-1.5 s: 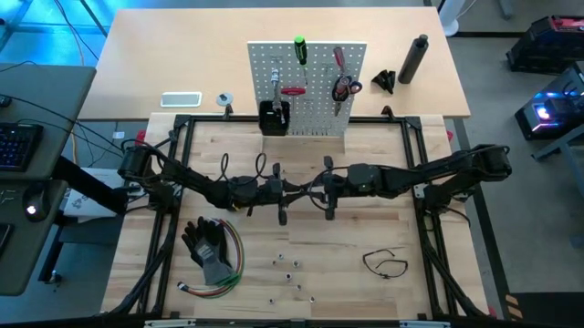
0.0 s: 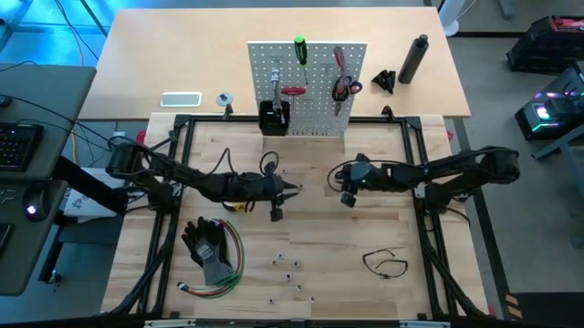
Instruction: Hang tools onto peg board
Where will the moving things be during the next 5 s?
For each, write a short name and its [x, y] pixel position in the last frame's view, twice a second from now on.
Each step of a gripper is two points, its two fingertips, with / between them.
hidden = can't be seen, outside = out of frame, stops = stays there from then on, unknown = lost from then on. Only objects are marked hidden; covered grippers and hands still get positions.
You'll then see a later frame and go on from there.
small metal socket: hidden hidden hidden hidden hidden hidden [332, 170] [310, 157] [287, 138] [275, 123] [274, 119]
robot's left gripper: [298, 188]/[299, 193] [297, 186]/[299, 194] [297, 186]/[299, 194] [297, 186]/[299, 194] [297, 186]/[299, 194] [297, 186]/[299, 194] [295, 188]/[296, 196] [286, 193]/[287, 200] [283, 196]/[284, 204] stops
robot's right gripper: [335, 181]/[337, 176] [344, 176]/[346, 172] [346, 178]/[347, 173] [342, 177]/[344, 169] [341, 178]/[343, 169] [339, 178]/[341, 173] [335, 177]/[336, 173] [307, 163]/[307, 159] [284, 141]/[285, 137] [270, 130]/[270, 125] [274, 120]/[275, 114]

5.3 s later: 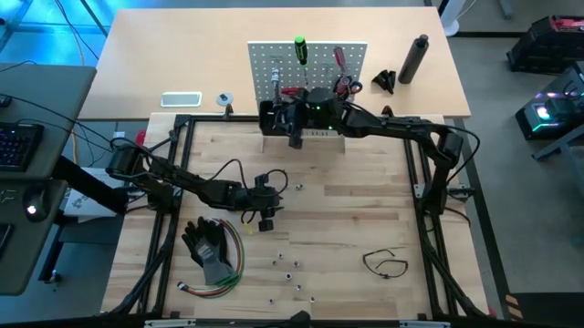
small metal socket: [287, 186] [287, 186] [287, 186] [287, 186] [287, 186] [287, 186] [287, 186] [287, 186] [283, 173] [277, 146] [277, 120]
robot's left gripper: [283, 199]/[284, 207] [278, 184]/[279, 191] [279, 184]/[281, 191] [283, 186]/[285, 193] [284, 183]/[286, 189] [288, 178]/[291, 185] [288, 180]/[289, 184] [289, 181]/[290, 183] [286, 176]/[287, 178] [272, 137]/[273, 139] [274, 115]/[275, 118]
robot's right gripper: [275, 123]/[277, 113] [283, 140]/[283, 128] [311, 180]/[308, 169] [321, 200]/[318, 190] [323, 204]/[321, 194] [320, 204]/[319, 193] stops

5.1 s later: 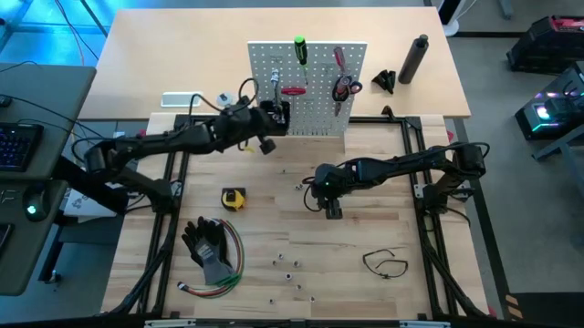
small metal socket: [283, 171] [283, 171] [283, 171] [283, 171] [283, 171] [283, 171] [283, 171] [282, 172] [281, 168] [272, 136] [274, 117]
robot's left gripper: [275, 116]/[277, 119] [272, 112]/[278, 121] [280, 149]/[282, 160] [278, 169]/[280, 179] [273, 161]/[276, 170] [282, 168]/[284, 176] [284, 165]/[286, 171] [285, 171]/[286, 173] [283, 171]/[283, 173] [272, 132]/[272, 134] [273, 115]/[274, 117]

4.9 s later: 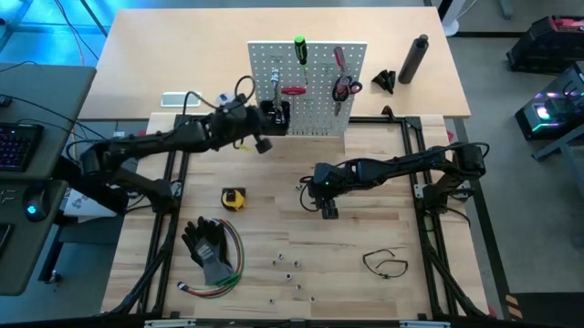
small metal socket: [297, 188] [297, 188] [297, 188] [297, 188] [297, 188] [297, 188] [297, 188] [297, 188] [296, 183] [287, 159] [278, 135]
robot's left gripper: [272, 115]/[273, 117] [273, 112]/[276, 118] [273, 126]/[277, 135] [286, 181]/[286, 191] [288, 189]/[289, 198] [290, 183]/[292, 192] [293, 183]/[295, 191] [298, 183]/[299, 191] [296, 187]/[297, 190] [288, 176]/[289, 179] [275, 132]/[277, 135]

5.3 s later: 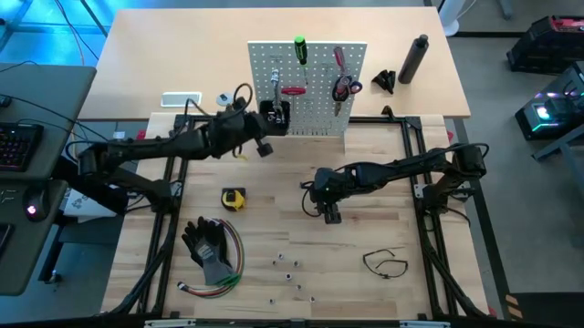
small metal socket: [301, 186] [301, 186] [301, 186] [301, 186] [301, 186] [301, 186] [301, 186] [301, 185] [295, 176] [280, 140] [273, 118]
robot's left gripper: [272, 115]/[274, 118] [273, 113]/[275, 118] [274, 114]/[278, 123] [277, 140]/[280, 150] [285, 166]/[285, 176] [292, 179]/[293, 187] [301, 182]/[302, 191] [302, 182]/[303, 187] [295, 181]/[295, 184] [271, 121]/[273, 125] [271, 107]/[273, 110]
robot's right gripper: [314, 208]/[313, 197] [314, 208]/[313, 197] [315, 208]/[313, 197] [315, 208]/[313, 197] [320, 209]/[318, 198] [325, 212]/[324, 201] stops

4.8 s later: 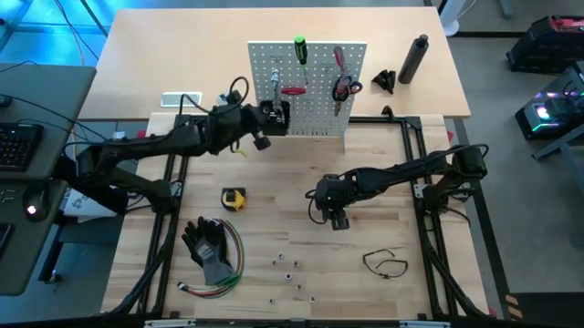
small metal socket: [274, 262] [274, 262] [274, 262] [274, 262] [274, 262] [274, 262] [274, 262] [274, 262] [273, 259] [273, 251] [275, 251]
robot's left gripper: [268, 107]/[270, 110] [273, 110]/[276, 114] [271, 111]/[276, 121] [269, 157]/[271, 169] [264, 222]/[264, 234] [271, 257]/[271, 269] [272, 255]/[273, 266] [273, 253]/[275, 261] [274, 254]/[275, 256] [270, 243]/[270, 243] [271, 245]/[272, 251]

